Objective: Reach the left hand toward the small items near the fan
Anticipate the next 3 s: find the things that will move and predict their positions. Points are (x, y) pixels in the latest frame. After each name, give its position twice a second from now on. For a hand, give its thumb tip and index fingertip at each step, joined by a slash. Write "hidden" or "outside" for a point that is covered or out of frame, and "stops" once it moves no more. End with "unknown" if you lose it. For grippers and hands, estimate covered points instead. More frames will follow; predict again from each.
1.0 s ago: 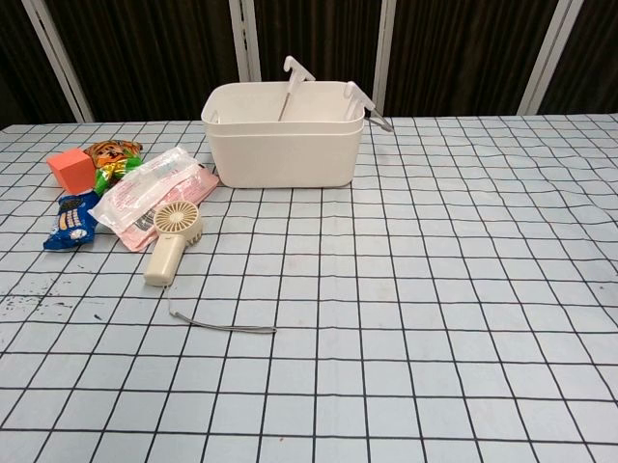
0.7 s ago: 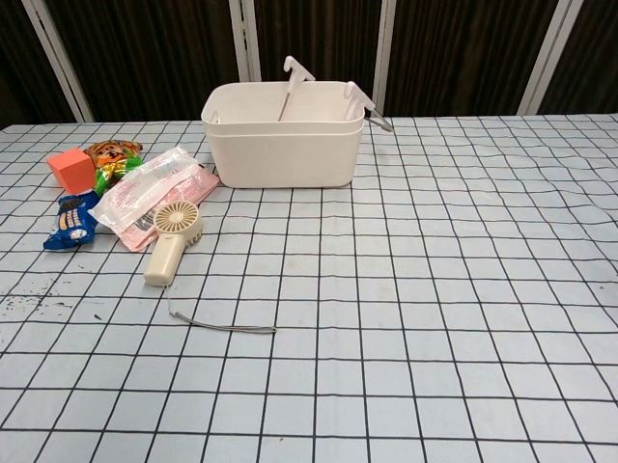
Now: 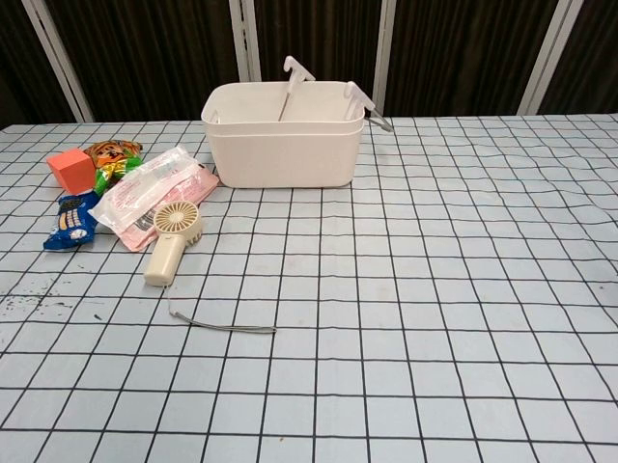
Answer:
left robot hand: outside (93, 268)/(136, 209) (127, 287)/(166, 231) (131, 294)/(170, 234) (131, 298)/(170, 237) (129, 296)/(167, 236) (97, 264)/(131, 179)

